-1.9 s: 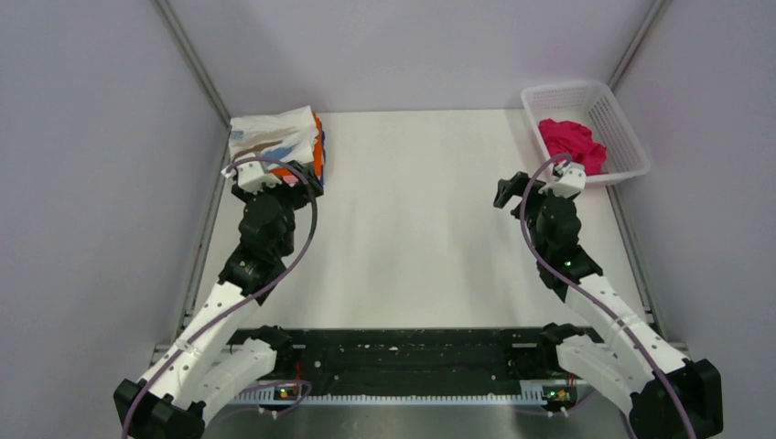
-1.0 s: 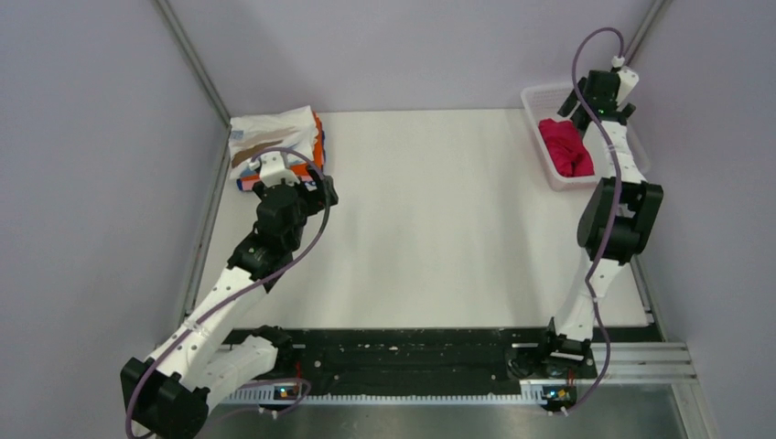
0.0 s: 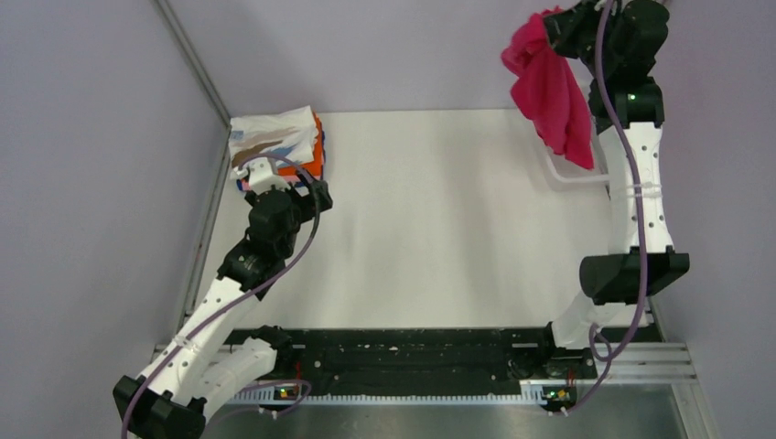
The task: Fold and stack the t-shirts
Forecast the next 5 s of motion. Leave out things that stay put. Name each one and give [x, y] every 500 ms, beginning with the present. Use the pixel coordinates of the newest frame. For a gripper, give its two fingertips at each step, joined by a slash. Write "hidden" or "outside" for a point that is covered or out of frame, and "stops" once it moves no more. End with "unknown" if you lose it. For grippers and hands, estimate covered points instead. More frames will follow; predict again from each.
red t-shirt: [552, 87] [415, 135] [413, 240] [417, 240] [418, 238] [420, 234] [415, 201] [418, 188] [444, 223] [457, 235] [454, 233]
robot's left gripper: [291, 196]/[324, 182] [283, 211]/[313, 192] [291, 232]/[323, 214] [305, 261]/[332, 243] [329, 240]/[348, 223] [338, 231]/[338, 231] [306, 163]/[306, 163] [270, 172]/[270, 172] [299, 211]/[324, 190] [336, 207]/[363, 192] [364, 220]/[390, 210]
robot's right gripper: [544, 19]/[545, 19] [456, 32]/[456, 31] [483, 193]/[512, 205] [453, 206]/[483, 208] [453, 202]/[480, 211] [471, 194]/[472, 195] [503, 143]/[504, 143] [541, 146]/[542, 145] [464, 169]/[498, 173] [469, 197]/[503, 203] [457, 243]/[489, 248]

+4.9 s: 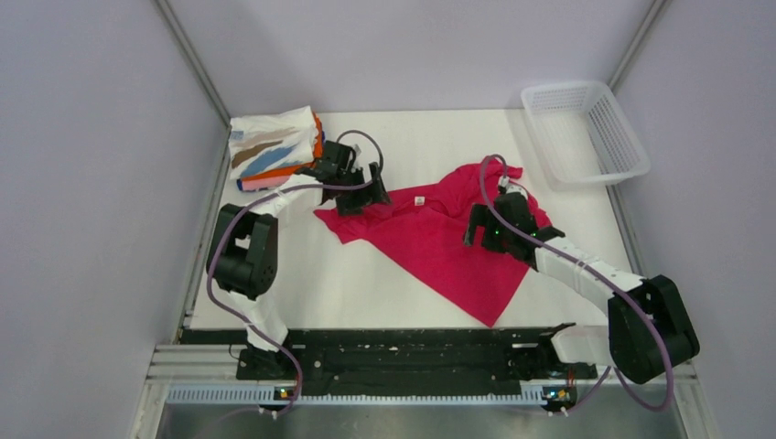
red t-shirt: [458, 235] [440, 227] [427, 227] [427, 227] [427, 227] [427, 227] [427, 227] [427, 224] [426, 220] [436, 181] [426, 213]
robot's left gripper: [363, 212]/[390, 203] [359, 195]/[383, 181] [351, 171]/[376, 158] [377, 258]/[410, 265] [376, 311]/[399, 318] [391, 311]/[391, 311] [386, 308]/[386, 308] [386, 305]/[386, 305] [384, 285]/[384, 285] [344, 170]/[344, 170] [300, 132]/[300, 132]
robot's right gripper: [464, 237]/[496, 243] [415, 254]/[445, 251] [411, 225]/[440, 224] [509, 220]/[540, 238] [514, 224]/[545, 243] [523, 228]/[552, 248] [524, 244]/[539, 255] [517, 236]/[526, 241] [523, 233]/[524, 233] [568, 142]/[569, 143] [660, 111]/[661, 111]

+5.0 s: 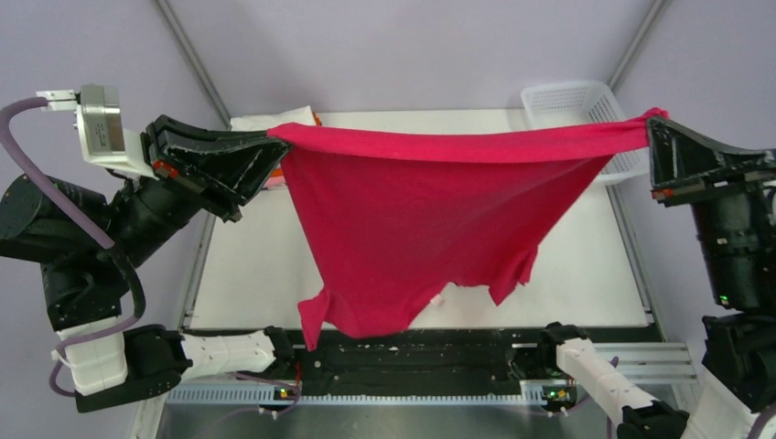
red t-shirt: [424, 212] [447, 220] [434, 241] [435, 241] [435, 241] [431, 227] [423, 228] [414, 229] [413, 227] [418, 206] [421, 204]
robot's left gripper: [298, 131]/[298, 131] [328, 82]/[328, 82] [350, 132]/[369, 129] [353, 130]/[382, 121] [370, 265]/[399, 256] [372, 190]/[398, 177] [391, 150]/[414, 138] [373, 186]/[402, 177] [365, 224]/[393, 214] [361, 177]/[388, 168] [349, 180]/[376, 171]
robot's right gripper: [653, 111]/[653, 111] [589, 71]/[589, 71] [488, 133]/[499, 136] [474, 135]/[505, 141] [445, 195]/[473, 197] [448, 209]/[475, 216] [399, 257]/[426, 252] [419, 195]/[449, 196] [424, 200]/[453, 202] [454, 203]/[482, 211] [503, 217]/[533, 232]

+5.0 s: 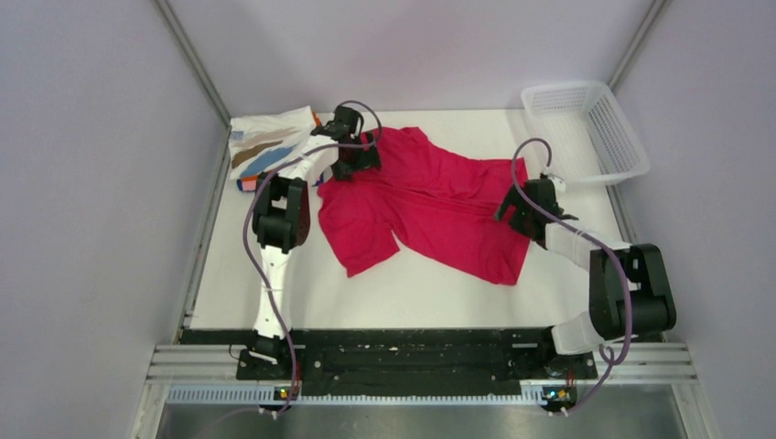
red t-shirt: [421, 204] [423, 203] [423, 203] [423, 203] [423, 203] [423, 202] [423, 199] [405, 190] [360, 228] [394, 261] [405, 256]
robot's left gripper: [350, 180]/[377, 170] [340, 194]/[370, 184] [335, 274]/[365, 266] [356, 272]/[361, 271] [355, 272]/[355, 272] [354, 274]/[354, 274] [347, 265]/[347, 265] [292, 163]/[292, 163] [198, 120]/[198, 120] [210, 107]/[210, 107] [326, 119]/[326, 119]
robot's right gripper: [500, 215]/[529, 230] [513, 214]/[542, 232] [511, 235]/[540, 253] [510, 244]/[537, 261] [493, 271]/[516, 281] [506, 278]/[514, 282] [511, 276]/[511, 276] [525, 190]/[526, 190] [567, 149]/[567, 149] [579, 141]/[579, 141] [530, 172]/[530, 172]

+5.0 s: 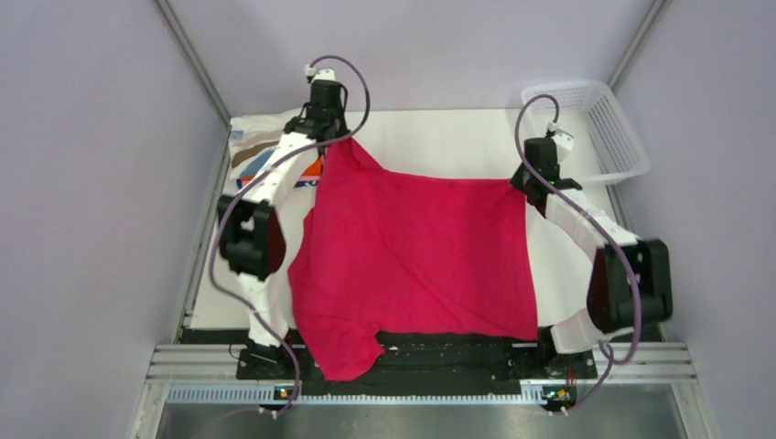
robot's left gripper: [337, 128]/[337, 128] [346, 139]/[375, 131] [353, 172]/[379, 158] [363, 170]/[386, 155] [389, 144]/[408, 129] [390, 139]/[412, 128] [364, 146]/[388, 133] [374, 153]/[395, 139] [394, 128]/[410, 113] [383, 133]/[406, 122] [356, 171]/[383, 161]
robot's right gripper: [519, 178]/[520, 178] [492, 150]/[519, 165] [466, 185]/[493, 196] [463, 187]/[490, 198] [470, 181]/[496, 194] [475, 180]/[501, 193] stops

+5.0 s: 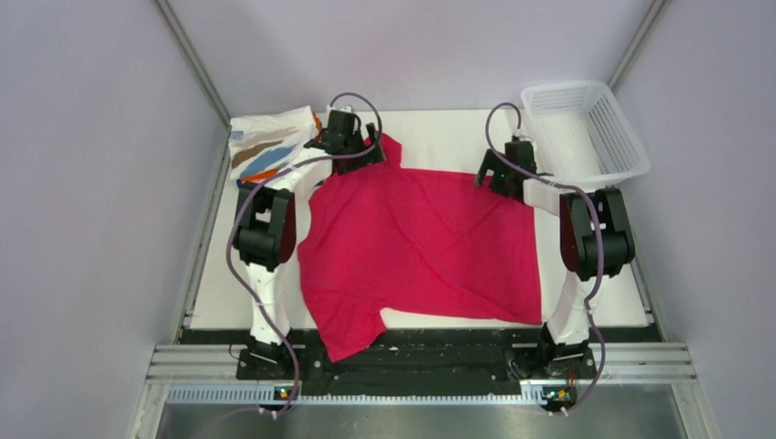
red t-shirt: [413, 245] [418, 238] [423, 224] [424, 218] [424, 218] [424, 218] [424, 218] [424, 218] [424, 217] [426, 213] [428, 209]
robot's left gripper: [356, 168]/[384, 158] [354, 165]/[378, 150] [355, 142]/[374, 124] [357, 149]/[382, 135] [358, 256]/[390, 253] [352, 331]/[375, 333] [351, 331]/[365, 333] [356, 332]/[356, 332] [367, 309]/[367, 309] [364, 290]/[364, 290] [362, 250]/[362, 250]
robot's right gripper: [477, 181]/[506, 192] [475, 169]/[504, 179] [475, 154]/[502, 164] [493, 158]/[525, 167] [518, 227]/[547, 247] [528, 232]/[555, 255] [525, 232]/[550, 254] [525, 246]/[548, 268] [526, 273]/[544, 292] [534, 274]/[535, 275] [530, 260]/[531, 261]

